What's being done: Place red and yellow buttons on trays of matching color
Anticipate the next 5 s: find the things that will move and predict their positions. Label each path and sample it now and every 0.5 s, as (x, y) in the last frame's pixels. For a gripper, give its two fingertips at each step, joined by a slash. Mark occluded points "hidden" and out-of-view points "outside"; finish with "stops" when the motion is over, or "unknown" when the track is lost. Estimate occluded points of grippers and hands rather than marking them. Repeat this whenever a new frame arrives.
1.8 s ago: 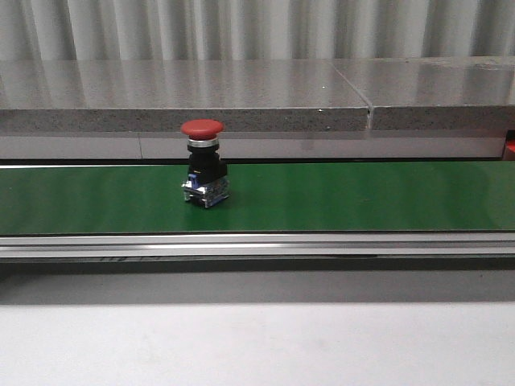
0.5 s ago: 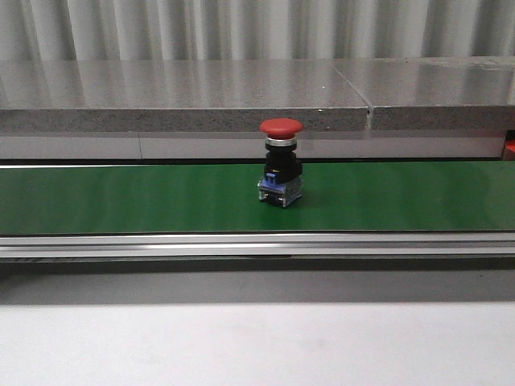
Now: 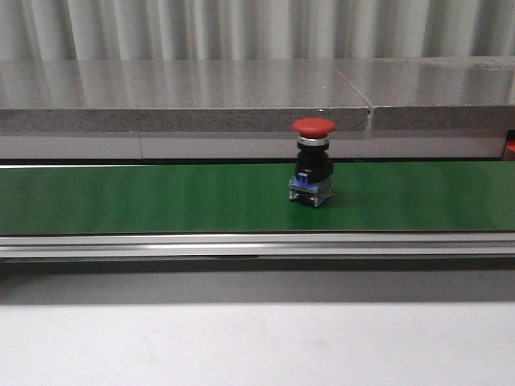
red mushroom push button: (312, 162) (343, 162) (373, 162) (403, 160) (438, 142) (492, 75) hidden hidden hidden hidden hidden
robot's right gripper: outside outside (511, 92)/outside (428, 142)/(467, 140) (420, 147)/(443, 144) outside outside outside outside outside outside

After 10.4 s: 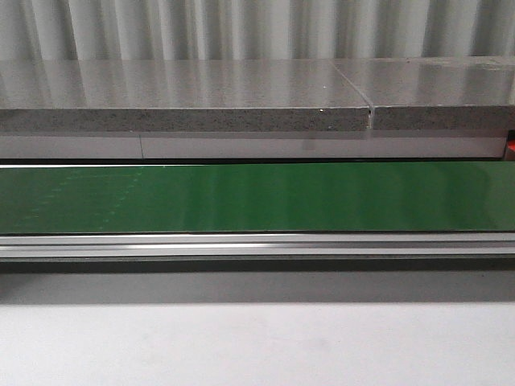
yellow mushroom push button: hidden hidden hidden hidden hidden hidden hidden (5, 169) (20, 168) (48, 167) (78, 167)

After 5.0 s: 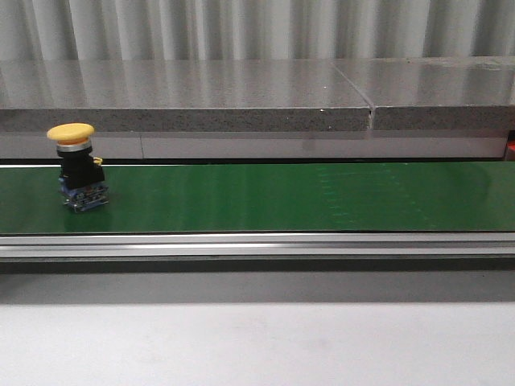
yellow mushroom push button: (78, 167) (109, 167) (139, 166) (173, 166) (204, 166) (234, 166) (267, 166) (297, 166) (331, 165) (360, 160) (383, 137)
red mushroom push button: hidden hidden hidden hidden hidden hidden (9, 160) (33, 159) (64, 159) (93, 158) (121, 158)
robot's right gripper: outside outside outside outside outside outside outside outside (410, 54)/(466, 64) (374, 139)/(417, 144) (373, 150)/(398, 152)

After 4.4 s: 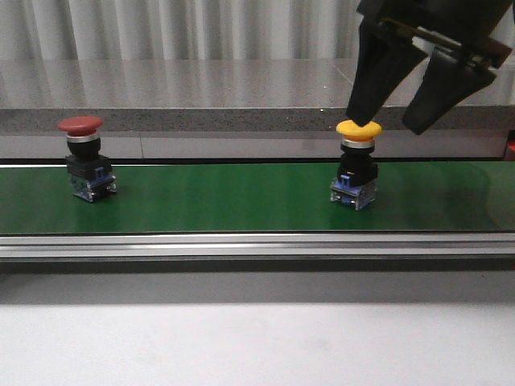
yellow mushroom push button: (356, 165) (379, 142) (402, 119) hidden hidden hidden hidden hidden hidden hidden hidden
red mushroom push button: (87, 158) (115, 158) (144, 158) (175, 158) (205, 158) (235, 158) (264, 157) (293, 157) (324, 156) (356, 156) (388, 156)
robot's right gripper: (376, 122)/(422, 129) (374, 152)/(400, 154) (385, 106)/(413, 110) outside outside outside outside outside outside outside outside

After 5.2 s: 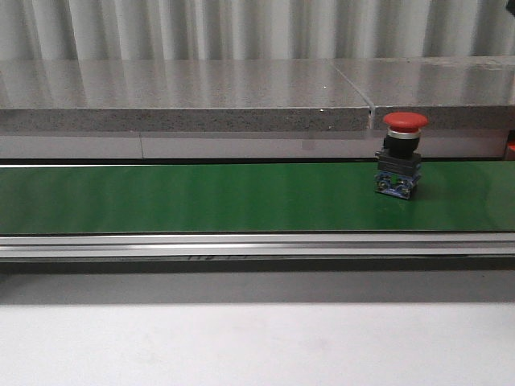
red mushroom push button: (401, 155) (430, 155) (456, 154) hidden hidden hidden hidden hidden hidden hidden hidden
robot's right gripper: outside (446, 111)/(492, 115) (449, 144)/(473, 142) outside outside outside outside outside outside outside outside

